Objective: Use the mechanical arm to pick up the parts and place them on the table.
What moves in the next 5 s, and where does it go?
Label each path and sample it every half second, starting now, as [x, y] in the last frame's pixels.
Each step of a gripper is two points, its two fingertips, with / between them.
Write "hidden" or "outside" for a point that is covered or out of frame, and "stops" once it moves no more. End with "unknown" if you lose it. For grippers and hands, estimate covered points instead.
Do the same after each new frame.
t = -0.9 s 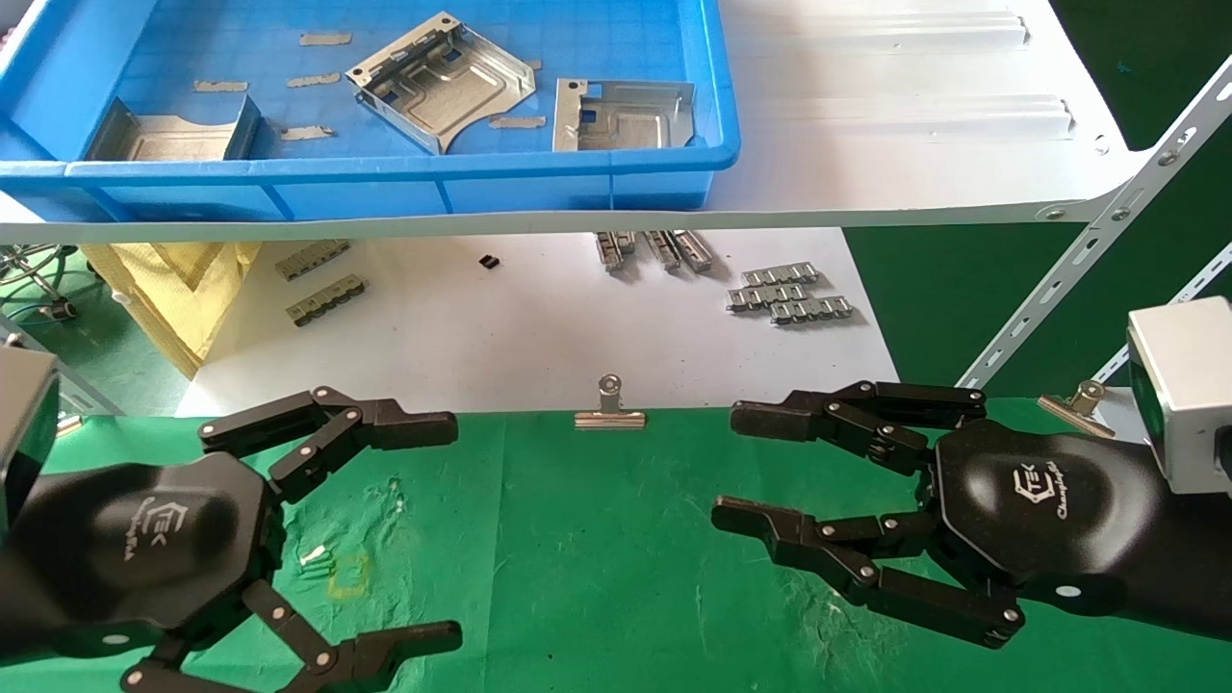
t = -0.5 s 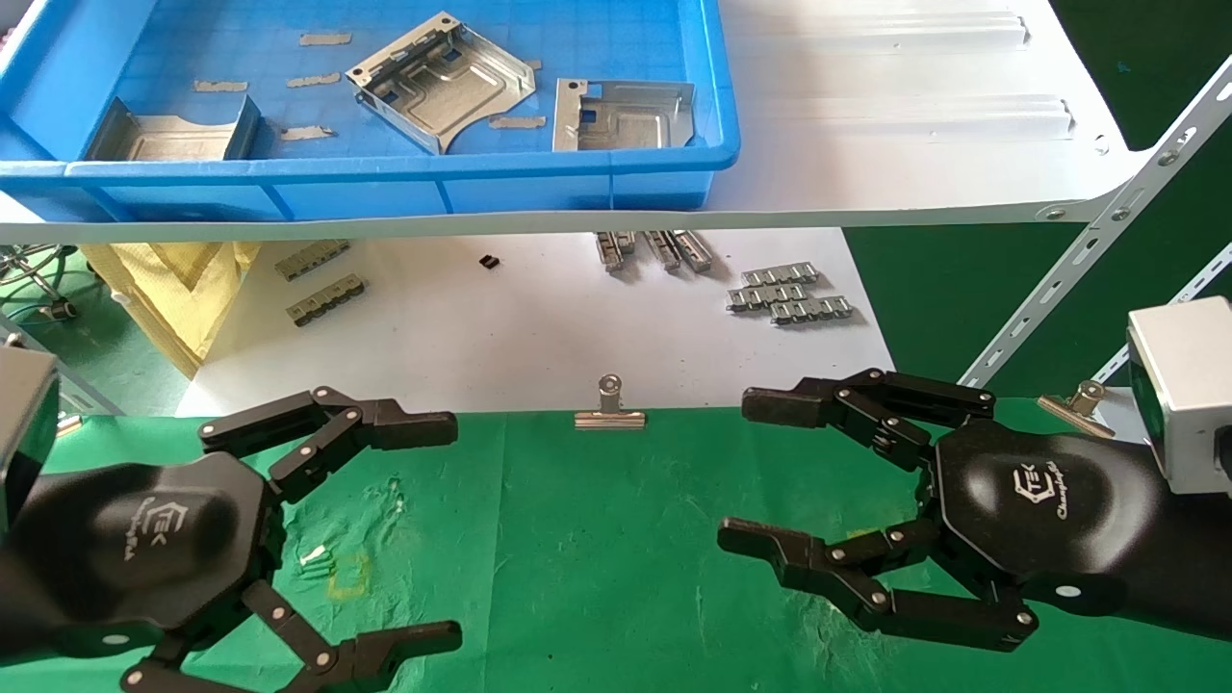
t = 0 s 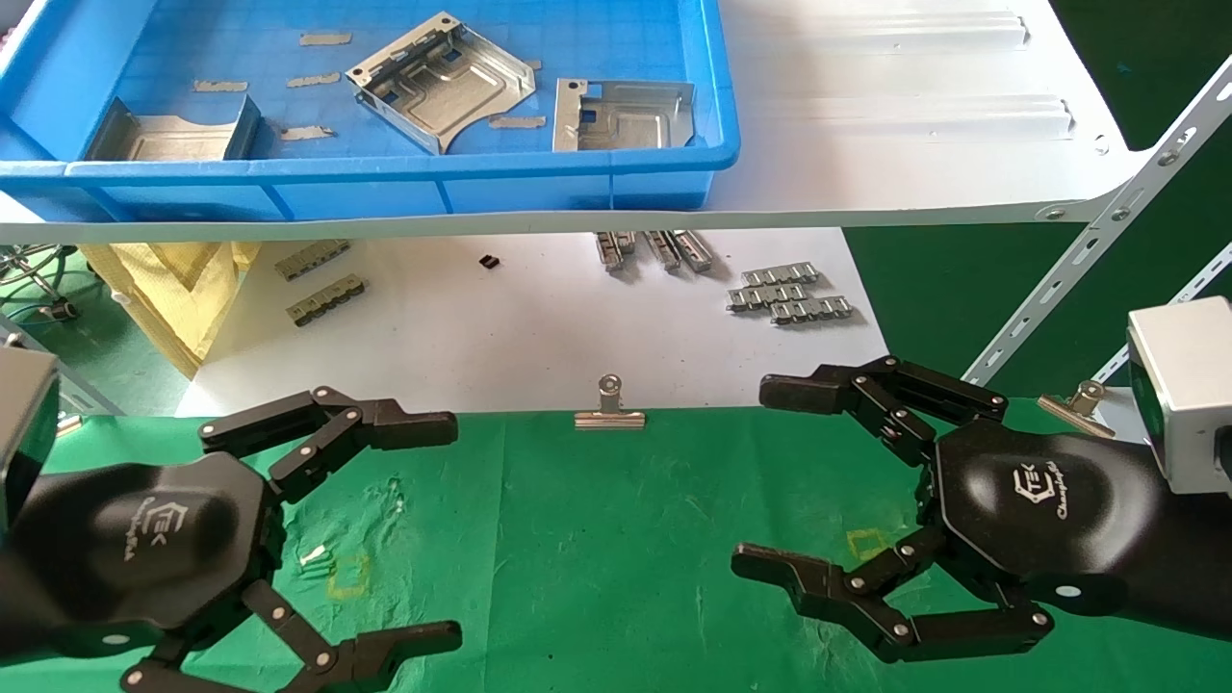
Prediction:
square stamped metal bracket: [443, 83] [443, 83] [443, 83] [443, 83] [443, 83] [443, 83] [443, 83] [443, 83] [441, 81] [435, 71] [447, 25]
robot's left gripper: [455, 609]/[450, 438] [455, 609]/[450, 438] [455, 609]/[450, 438] [455, 609]/[450, 438] [455, 609]/[450, 438] [466, 517]/[452, 358] [477, 41]/outside [449, 35]/outside [442, 66]/[389, 29] [413, 31]/[386, 14] outside
robot's right gripper: [742, 546]/[756, 390] [749, 557]/[763, 383] [749, 557]/[763, 383] [741, 544]/[754, 391] [725, 508]/[735, 413] [719, 471]/[723, 443] [720, 461]/[721, 452] [720, 461]/[721, 452] [719, 471]/[723, 443] [725, 507]/[735, 414] [741, 544]/[754, 390]

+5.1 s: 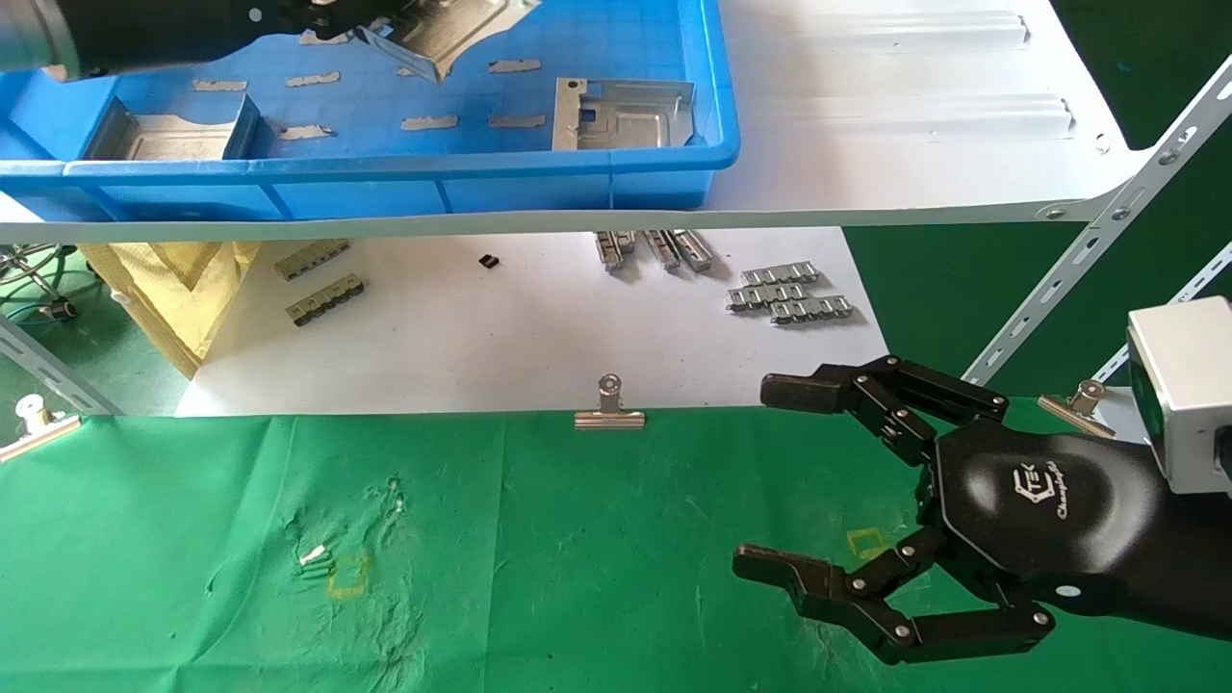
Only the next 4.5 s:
square stamped metal bracket: [450, 13] [531, 181] [396, 473] [348, 560] stops
robot's left gripper: outside [486, 59]/[480, 41] [402, 419]/[403, 403] [361, 497]/[362, 483] [360, 505]/[362, 485] [379, 491]/[374, 444] [385, 503]/[374, 423] [413, 499]/[397, 401] [435, 501]/[418, 392] [448, 536]/[435, 402]

